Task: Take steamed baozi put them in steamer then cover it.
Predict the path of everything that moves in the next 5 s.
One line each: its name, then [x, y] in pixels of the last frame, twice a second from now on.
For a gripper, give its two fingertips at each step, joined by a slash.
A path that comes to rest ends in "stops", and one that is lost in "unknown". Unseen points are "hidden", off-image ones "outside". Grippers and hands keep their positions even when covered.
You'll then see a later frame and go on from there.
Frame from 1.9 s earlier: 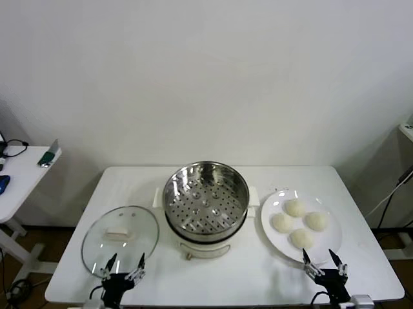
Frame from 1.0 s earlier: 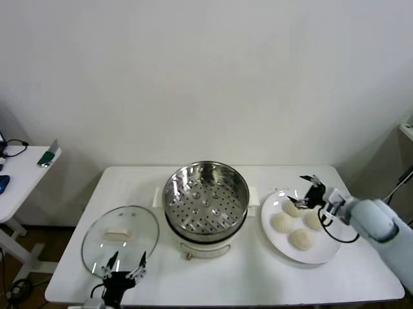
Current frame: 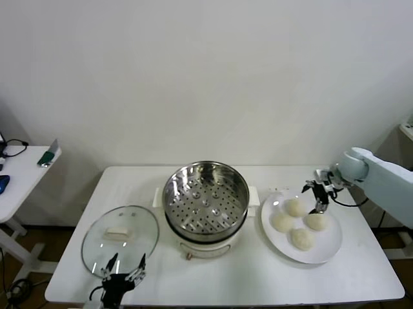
white baozi: [295, 207] [295, 207] [294, 207] [295, 200] [273, 166] [233, 168] [212, 181] [205, 184] stops
robot's left gripper: [117, 252]/[143, 252] [116, 253]/[143, 253] [116, 253]/[143, 252] [118, 252]/[145, 251] [120, 250]/[146, 250] [119, 247]/[146, 246] stops
robot's right gripper: [303, 194]/[309, 215] [297, 197]/[301, 217] [295, 199]/[299, 216] [294, 192]/[299, 209] [266, 153]/[278, 169] [219, 164]/[238, 174] [203, 179]/[222, 185] [198, 182]/[217, 187] [206, 170]/[228, 181] [272, 163]/[286, 184] [294, 197]/[300, 220]

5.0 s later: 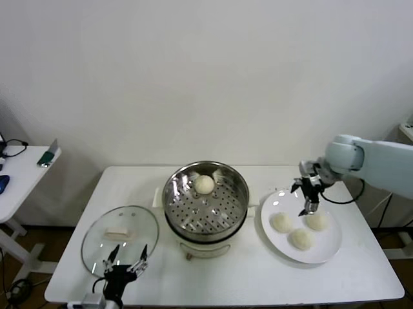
white baozi: [282, 223] [282, 223] [282, 222] [279, 204] [244, 172] [204, 178] [188, 199] stops
robot's right gripper: [294, 197]/[300, 220] [287, 210]/[291, 232] [284, 215]/[286, 232] [282, 202]/[285, 216] [245, 154]/[247, 170] [199, 175]/[201, 192] [191, 190]/[194, 207] [192, 186]/[196, 209] [251, 168]/[258, 192] [303, 209]/[311, 234] [305, 222]/[312, 246]

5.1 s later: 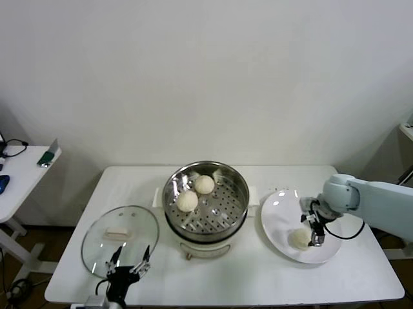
white baozi: [301, 239] [301, 238] [294, 215] [235, 174] [206, 206] [205, 222] stops
robot's right gripper: [304, 223]/[311, 248] [303, 230]/[308, 250] [291, 204]/[299, 222] [227, 168]/[244, 181] [199, 202]/[220, 207] [198, 219]/[219, 222] [194, 215]/[221, 219] [244, 170]/[268, 184] [310, 186]/[325, 208] [320, 202]/[330, 224] [318, 209]/[326, 231]

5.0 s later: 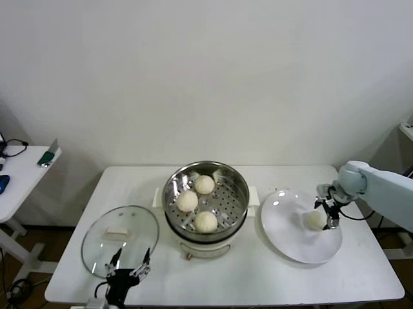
white baozi: [316, 221] [315, 220] [302, 190] [258, 182] [223, 182] [223, 193] [223, 201] stops
robot's left gripper: [121, 247]/[148, 247] [121, 247]/[148, 246] [120, 246]/[147, 245] [117, 244]/[144, 244] [116, 243]/[143, 243] [116, 244]/[144, 243] [116, 242]/[144, 242] [116, 241]/[144, 241] [113, 236]/[141, 237] [108, 233]/[137, 235] [78, 220]/[106, 229]
robot's right gripper: [318, 209]/[326, 231] [317, 212]/[323, 229] [305, 186]/[311, 203] [245, 150]/[250, 169] [227, 176]/[232, 194] [228, 189]/[233, 207] [225, 187]/[232, 210] [225, 160]/[225, 185] [261, 129]/[247, 149] [299, 148]/[278, 160] [325, 211]/[301, 218]

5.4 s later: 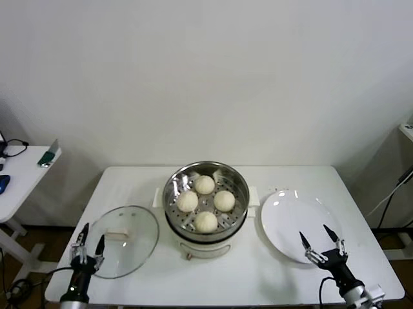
glass lid with white handle: [120, 242] [120, 242] [120, 242] [118, 235] [112, 216] [107, 197] [121, 182] [168, 185] [202, 191] [209, 194] [208, 197]
robot's left gripper: [86, 222]/[103, 234] [102, 228]/[111, 239] [109, 218]/[115, 230] [113, 222]/[115, 227] [111, 220]/[111, 221] [85, 190]/[87, 192] [103, 159]/[104, 161] [154, 160]/[154, 162] [192, 165]/[193, 166] [202, 169]/[203, 171] [201, 173]/[201, 175]
robot's right gripper: [325, 225]/[300, 232] [320, 236]/[295, 242] [320, 241]/[295, 246] [319, 241]/[293, 247] [318, 242]/[293, 248] [321, 242]/[295, 248] [321, 243]/[296, 249] [322, 241]/[296, 247] stops

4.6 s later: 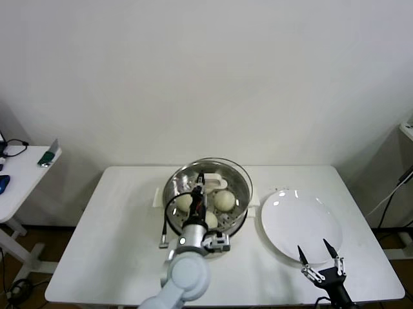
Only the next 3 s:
robot's left gripper: [202, 170]/[203, 172] [201, 173]/[201, 175] [200, 175]/[200, 176] [201, 174]/[202, 177] [200, 171]/[203, 186] [188, 171]/[204, 190] [122, 190]/[152, 200]
robot's right gripper: [324, 240]/[298, 246] [324, 240]/[298, 246] [325, 241]/[298, 247] [324, 241]/[298, 246] [322, 242]/[296, 248] [331, 240]/[304, 243] [341, 238]/[314, 237]

